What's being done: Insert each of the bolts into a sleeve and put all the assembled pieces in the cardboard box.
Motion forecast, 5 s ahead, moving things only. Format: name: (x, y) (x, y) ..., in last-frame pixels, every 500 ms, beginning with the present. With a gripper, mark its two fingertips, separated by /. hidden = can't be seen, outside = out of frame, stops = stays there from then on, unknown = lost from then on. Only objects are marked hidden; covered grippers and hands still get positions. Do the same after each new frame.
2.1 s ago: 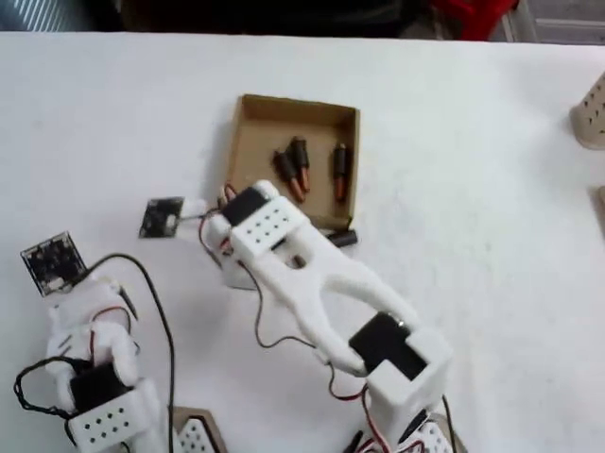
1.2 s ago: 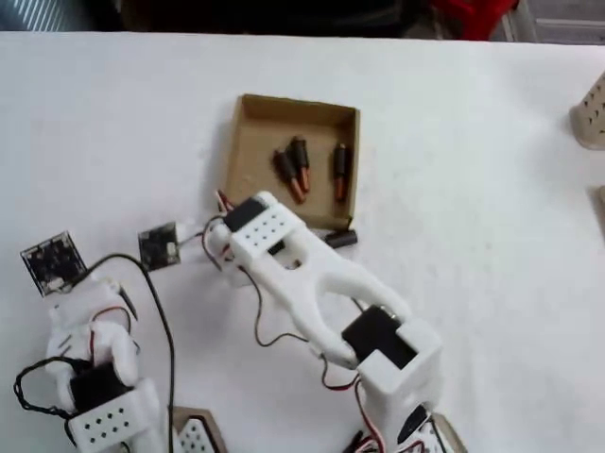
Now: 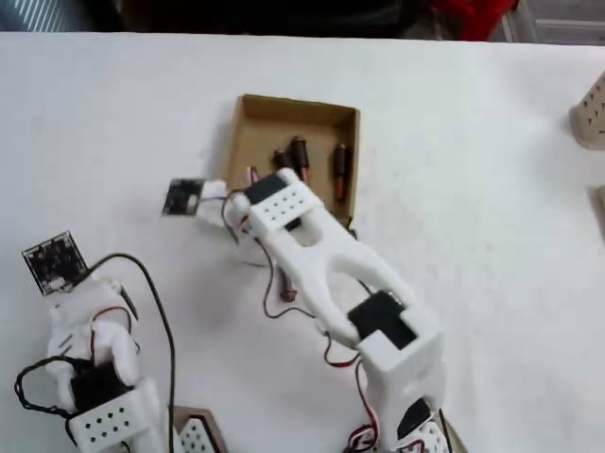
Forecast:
rusty bolt: (285, 271) (285, 271) (285, 271) (285, 271) (285, 271) (285, 271) (285, 271) (281, 272) (252, 267) (147, 263) (135, 268)
left gripper: (106, 285)/(115, 283) (106, 285)/(115, 283) (123, 285)/(132, 284) (136, 284)/(146, 284) (153, 269)/(164, 271) (231, 281)/(244, 288) (265, 264)/(286, 278) (271, 261)/(299, 268) (253, 251)/(283, 248) (123, 244)/(141, 247) (111, 248)/(135, 250)
right gripper: (271, 253)/(274, 236) (337, 237)/(351, 226) (405, 266)/(422, 260) (425, 284)/(442, 281) (440, 295)/(457, 293) (438, 299)/(455, 296) stops

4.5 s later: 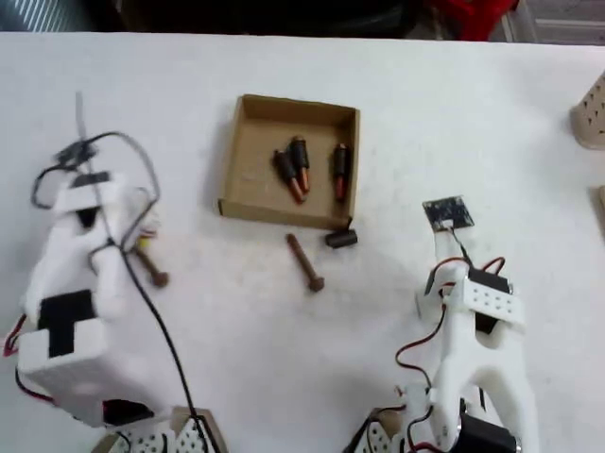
rusty bolt: (147, 263) (135, 268) (125, 272) hidden hidden hidden hidden hidden (142, 233) stops
left gripper: (123, 244)/(141, 247) (111, 248)/(135, 250) (102, 260)/(127, 274) (118, 288)/(144, 309) (121, 293)/(144, 314) (135, 268)/(157, 285) (148, 244)/(169, 256) (148, 227)/(166, 243) (144, 211)/(159, 234) (146, 215)/(150, 244) (147, 219)/(151, 250)

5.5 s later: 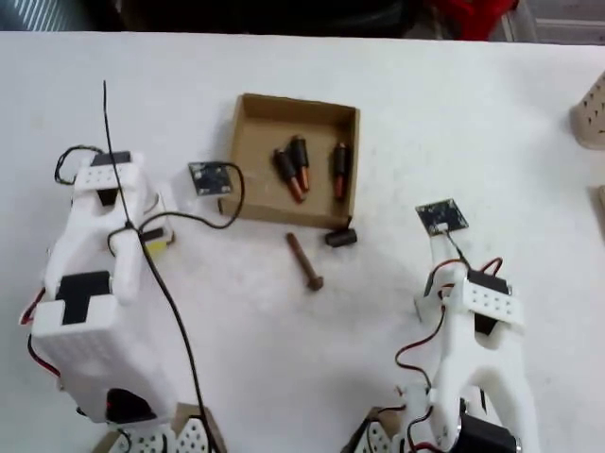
rusty bolt: hidden hidden (142, 220) (146, 253) (153, 259) (157, 265) stops
black sleeve: hidden hidden hidden hidden hidden hidden hidden hidden (291, 204) (288, 221) (286, 237)
left gripper: (147, 223)/(153, 253) (147, 233)/(156, 248) (144, 219)/(158, 224) (138, 233)/(155, 233) (143, 247)/(161, 243) (147, 254)/(165, 250) stops
right gripper: (437, 302)/(454, 297) (437, 302)/(454, 297) (437, 302)/(454, 297) (437, 302)/(454, 297) (437, 301)/(454, 296) (412, 268)/(429, 265) (365, 242)/(383, 238) (317, 217)/(337, 210) (278, 200)/(300, 191) (276, 217)/(297, 208) (274, 235)/(294, 224)

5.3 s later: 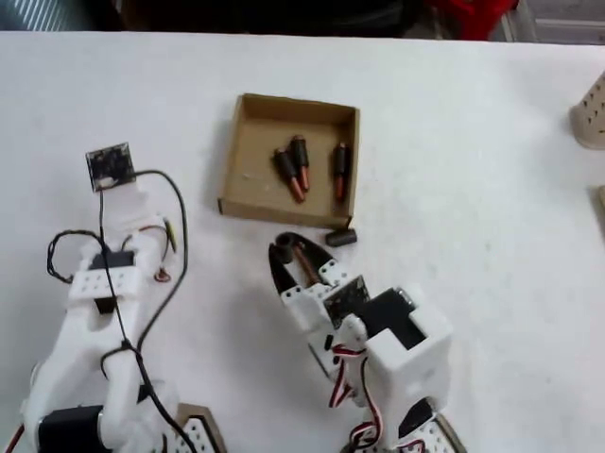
rusty bolt: (157, 265) (174, 224) (192, 183) (196, 185) (205, 197) (210, 204) (216, 211) (226, 218) (229, 227) (233, 237) (236, 247)
black sleeve: (285, 247) (266, 253) (248, 259) (249, 262) (249, 262) (249, 262) (249, 262) (250, 262) hidden hidden hidden
left gripper: (147, 254)/(165, 250) (167, 217)/(184, 214) (188, 180)/(203, 178) (193, 182)/(209, 180) (201, 194)/(217, 193) (206, 202)/(222, 199) (211, 209)/(228, 206) (221, 217)/(238, 215) (226, 225)/(243, 222) (229, 236)/(245, 233) (233, 246)/(248, 243)
right gripper: (272, 245)/(292, 234) (254, 251)/(274, 239) (235, 257)/(255, 244) (236, 260)/(256, 248) (236, 260)/(256, 248) (237, 260)/(256, 248) (237, 260)/(256, 247) (237, 260)/(256, 247) (238, 261)/(257, 249) stops

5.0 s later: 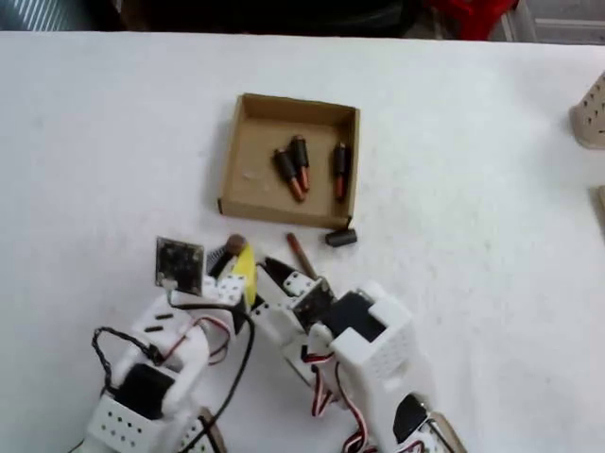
rusty bolt: (236, 247) (242, 254) (247, 261) (249, 264) (248, 264) (250, 262) (264, 248) (299, 215) (326, 176) (328, 151) hidden
black sleeve: hidden hidden (250, 271) (249, 271) (248, 271) (250, 269) (265, 255) (299, 222) (326, 181) (328, 154) hidden
left gripper: (233, 246)/(248, 243) (231, 254)/(261, 258) (229, 261)/(275, 272) (198, 251)/(255, 257) (152, 241)/(205, 238) (126, 272)/(143, 269) (132, 280)/(144, 279) stops
right gripper: (237, 265)/(255, 253) (237, 266)/(256, 253) (236, 266)/(257, 254) (236, 267)/(257, 254) (235, 267)/(256, 254) (237, 265)/(258, 252) (252, 250)/(273, 239) (286, 215)/(308, 207) (313, 175)/(336, 171) (317, 153)/(339, 149) (319, 158)/(340, 154)

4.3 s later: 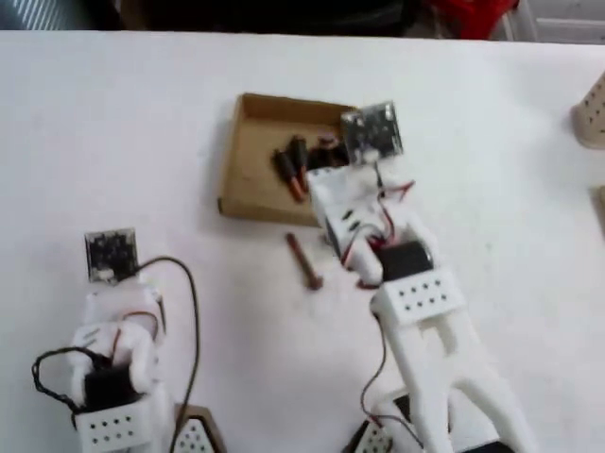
rusty bolt: (328, 151) hidden hidden hidden (314, 158) stops
black sleeve: (328, 154) hidden hidden hidden (316, 147) stops
black sleeve: (341, 239) (341, 239) (341, 239) (341, 239) (341, 239) (341, 239) (341, 239) (345, 240) (363, 246) hidden hidden
assembled bolt and sleeve: (340, 171) hidden hidden hidden (328, 160) stops
right gripper: (316, 151)/(338, 146) (318, 156)/(339, 152) (320, 161)/(340, 157) (313, 162)/(340, 157) (329, 160)/(357, 153) (343, 181)/(367, 167) (346, 210)/(370, 196) (350, 234)/(374, 221) (360, 238)/(384, 225) (361, 246)/(384, 231) (363, 250)/(384, 235)

